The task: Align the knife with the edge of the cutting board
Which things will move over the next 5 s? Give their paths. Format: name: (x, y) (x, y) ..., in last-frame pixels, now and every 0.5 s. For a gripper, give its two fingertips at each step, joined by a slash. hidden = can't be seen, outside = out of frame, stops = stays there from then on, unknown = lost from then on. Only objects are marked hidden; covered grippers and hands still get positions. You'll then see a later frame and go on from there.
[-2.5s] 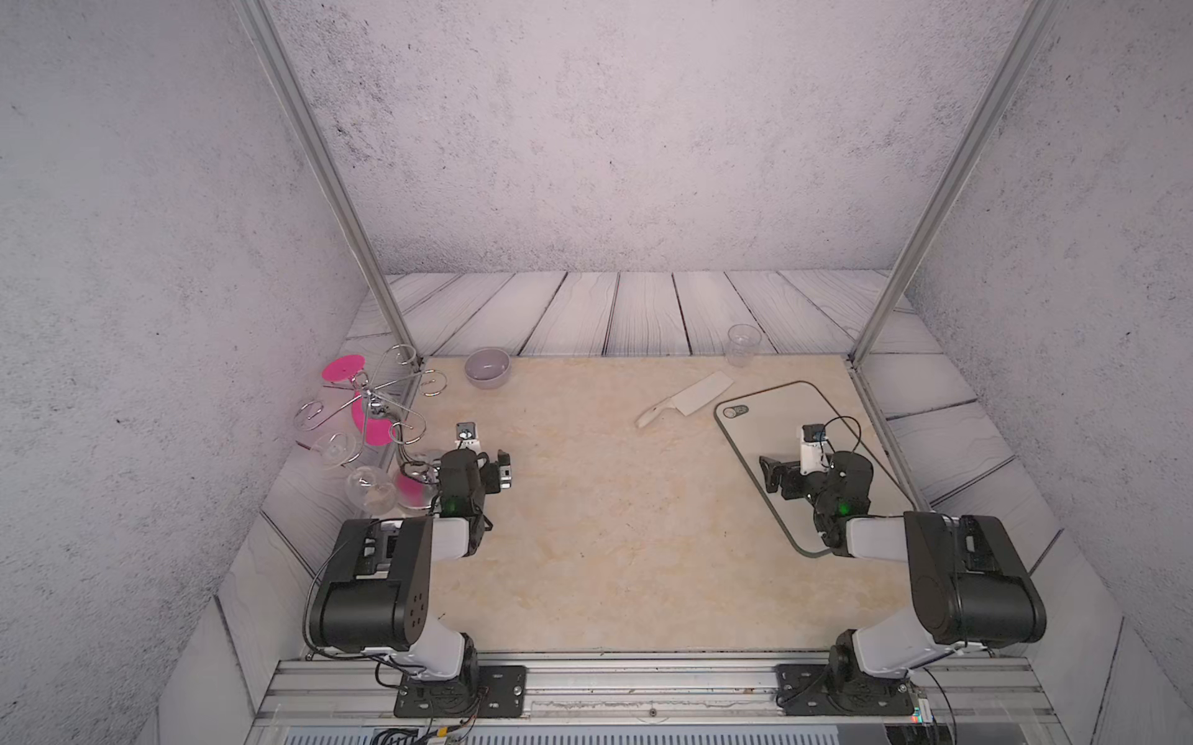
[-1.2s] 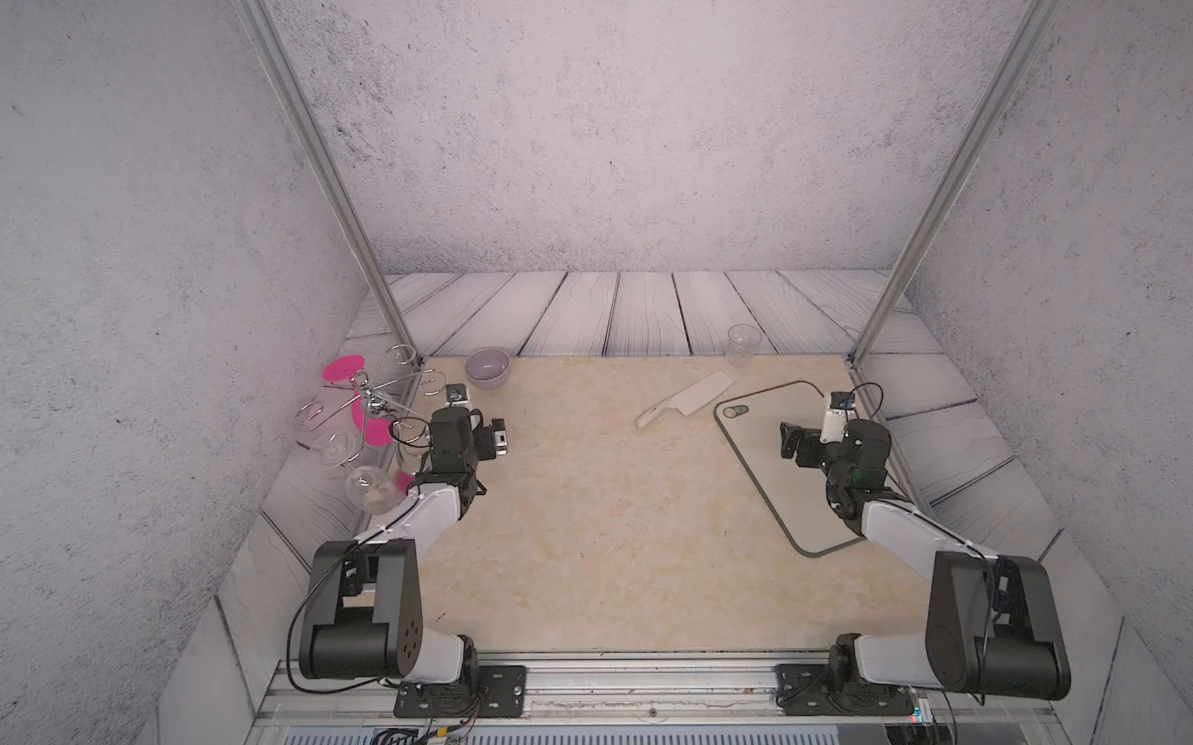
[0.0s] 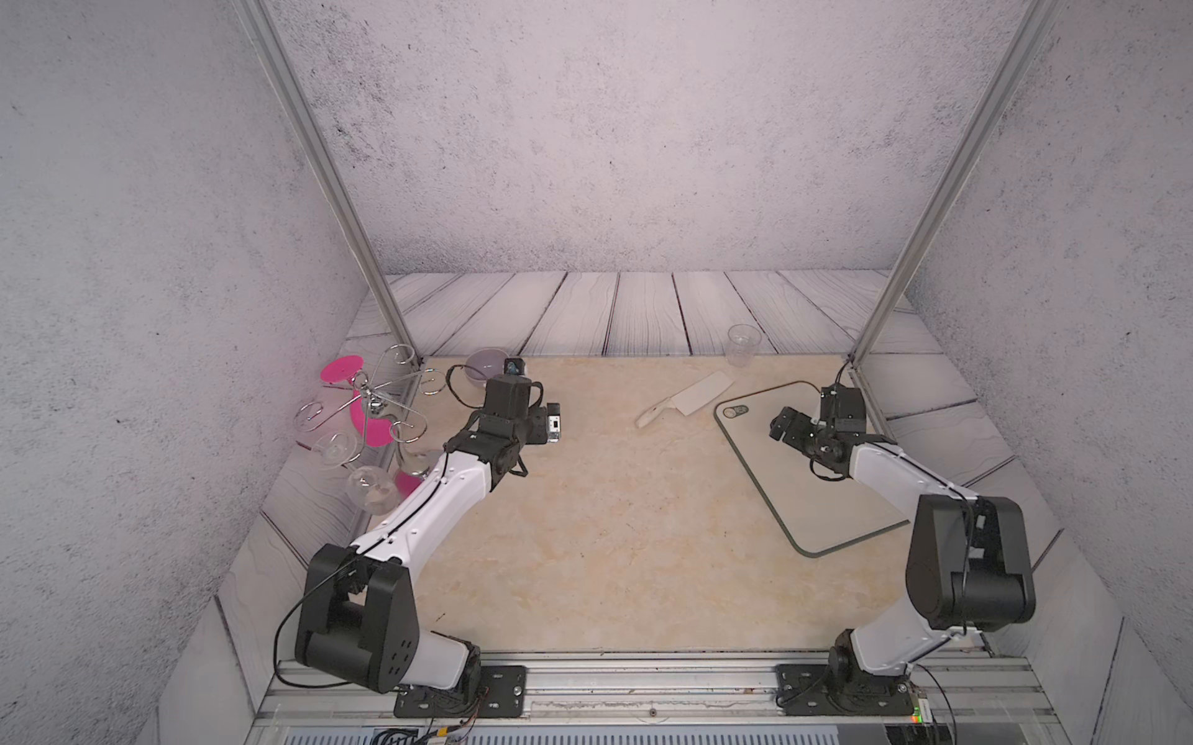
green-rimmed cutting board: (811, 464) (811, 464) (811, 464) (811, 464) (783, 490) (740, 505) (735, 508) (734, 508) (734, 508) (734, 508) (705, 496)
robot's left gripper: (503, 413)/(552, 412) (504, 393)/(553, 389) (507, 400)/(556, 397) (507, 405)/(556, 401) (500, 413)/(550, 407) (495, 420)/(547, 413) (499, 417)/(550, 409) (534, 439)/(584, 438) (547, 454)/(596, 456) (550, 460)/(598, 464) (556, 469)/(603, 473)
robot's right gripper: (773, 423)/(812, 444) (719, 392)/(756, 406) (697, 394)/(733, 407) (686, 402)/(722, 413) (654, 453)/(694, 458) (599, 511)/(640, 503) (628, 477)/(674, 472) (797, 483)/(847, 510) (828, 514)/(868, 555) (821, 503)/(853, 544) (778, 466)/(812, 496)

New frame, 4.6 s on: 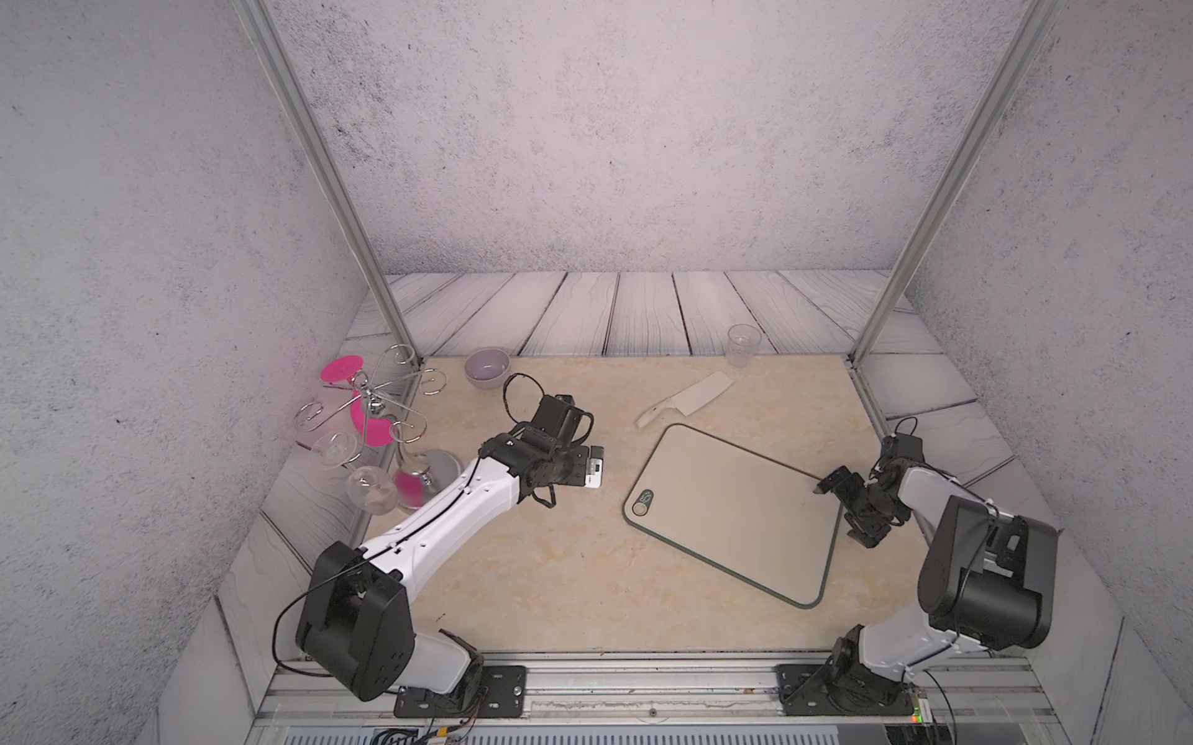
green-rimmed cutting board: (734, 508) (698, 493) (678, 490) (675, 490) (667, 497) (651, 507) stops
robot's left gripper: (550, 462)/(598, 466) (557, 473)/(603, 477) (563, 477)/(607, 480) (575, 473)/(616, 470) (570, 493)/(611, 484) (550, 521)/(593, 508) (549, 521)/(592, 508) (546, 519)/(590, 506) (554, 442)/(598, 440) (593, 409)/(621, 414) (623, 408)/(647, 415)
robot's right gripper: (816, 493)/(848, 533) (762, 462)/(797, 490) (733, 461)/(770, 482) (731, 466)/(769, 486) (721, 470)/(760, 486) (696, 468)/(736, 479) (695, 467)/(735, 479) (696, 468)/(736, 479) (719, 446)/(764, 456) (740, 467)/(786, 481) (749, 495)/(796, 509)

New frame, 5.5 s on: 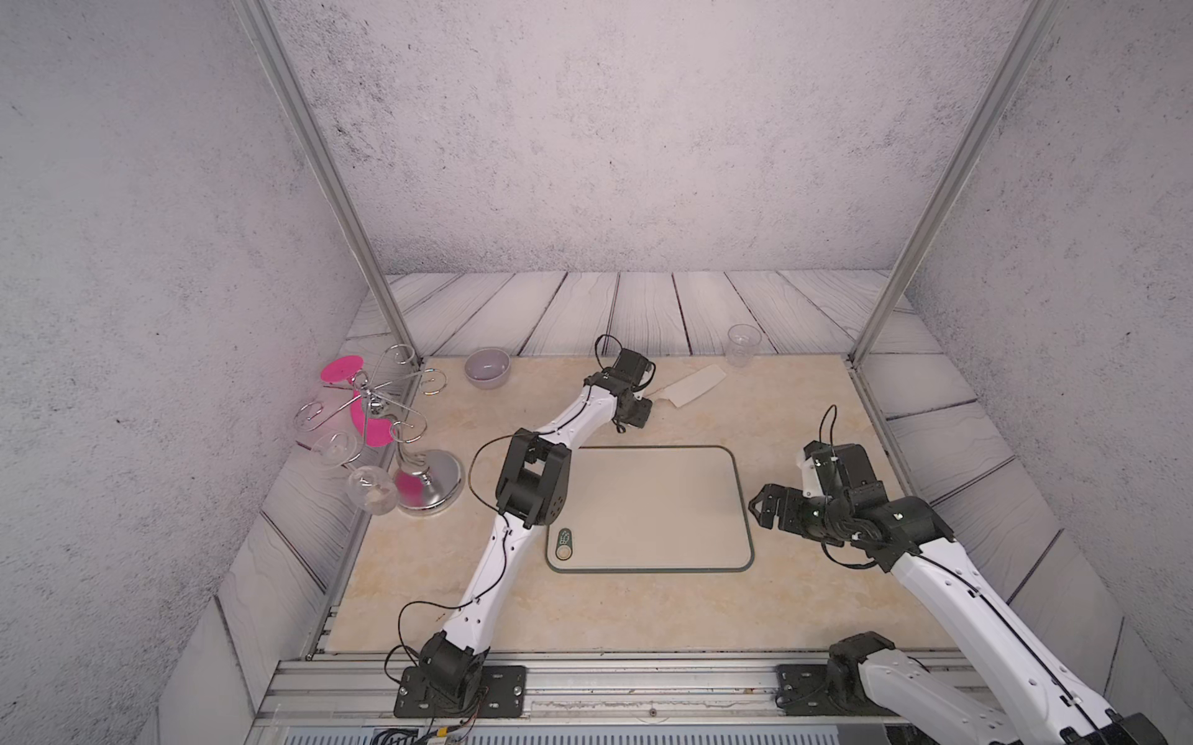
white knife: (680, 391) (665, 386) (667, 386) (669, 386) (667, 388) (664, 391) (659, 412) (653, 439) (647, 466) (641, 475) (641, 475)
robot's left gripper: (630, 413)/(643, 417) (617, 431)/(627, 436) (618, 420)/(637, 428) (631, 406)/(649, 414) (635, 407)/(647, 413) (630, 413)/(640, 418) (618, 424)/(629, 429) (607, 476)/(620, 480) (605, 494)/(630, 501) (612, 486)/(633, 493) (614, 482)/(632, 489)
robot's right gripper: (752, 506)/(800, 519) (748, 508)/(794, 521) (745, 508)/(790, 521) (750, 518)/(796, 532) (750, 519)/(797, 533) (750, 518)/(795, 532) (743, 513)/(787, 527) (736, 512)/(779, 525) stops

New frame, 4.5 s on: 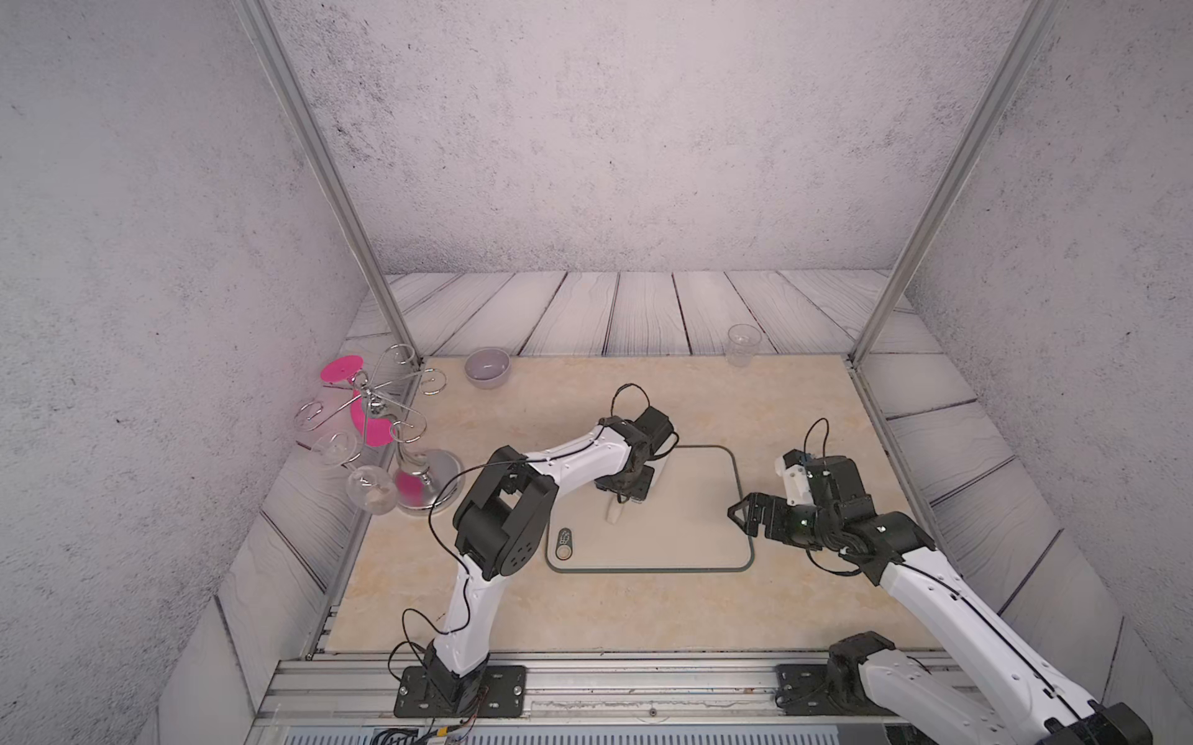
white knife: (641, 475) (641, 475) (641, 477) (649, 480) (668, 489) (689, 496) (709, 502) (716, 507) stops
robot's left gripper: (612, 486)/(633, 493) (614, 482)/(632, 489) (621, 484)/(633, 490) (618, 486)/(628, 490) (630, 499)/(640, 502) (674, 525)/(685, 527) (696, 531)/(708, 533) (704, 535)/(715, 537) stops
robot's right gripper: (731, 512)/(771, 523) (731, 514)/(772, 524) (731, 514)/(772, 525) (732, 514)/(772, 525) (744, 517)/(787, 531) (761, 527)/(808, 545) (766, 530)/(814, 549) (780, 529)/(830, 552) stops

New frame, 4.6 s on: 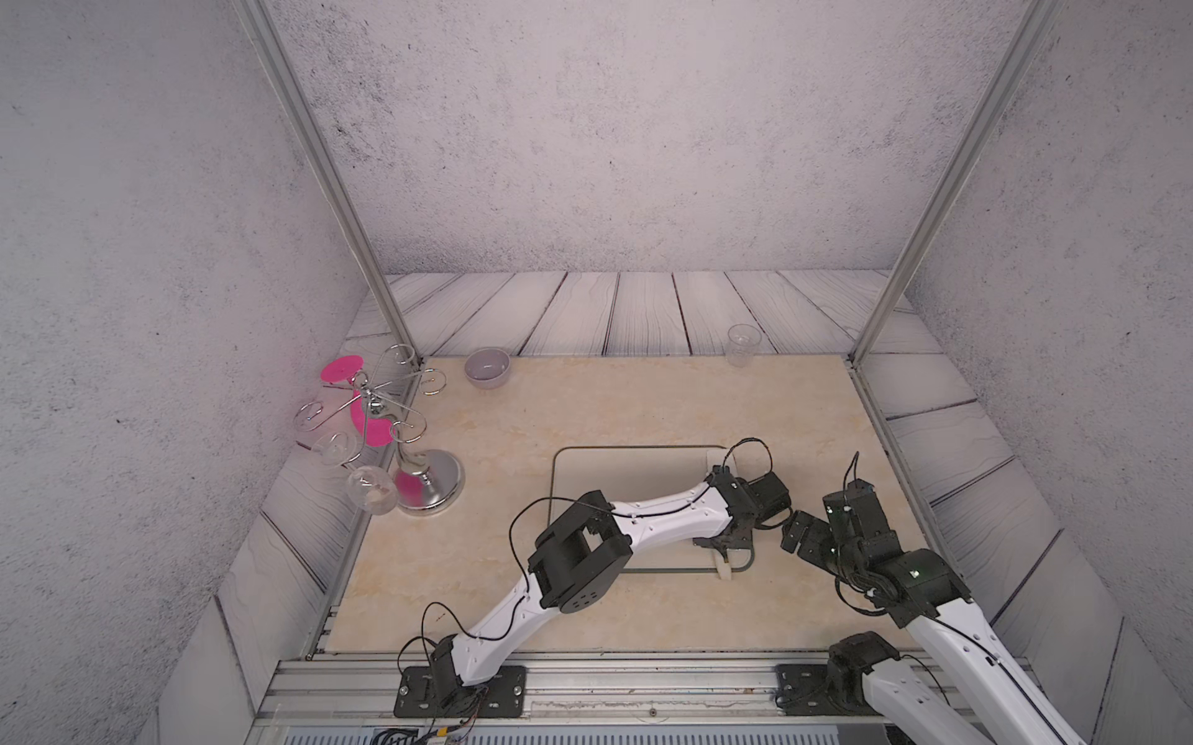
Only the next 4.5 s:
robot's left gripper: (712, 537)/(723, 537) (712, 536)/(725, 537) (709, 534)/(732, 536) (682, 492)/(732, 494) (553, 462)/(605, 457) (470, 480)/(523, 477) (444, 468)/(493, 461) (452, 454)/(498, 449) stops
robot's right gripper: (788, 527)/(838, 552) (788, 527)/(838, 552) (787, 527)/(838, 552) (786, 526)/(837, 551) (789, 487)/(838, 512) (807, 453)/(861, 469) (810, 456)/(861, 471) (790, 453)/(838, 461) stops

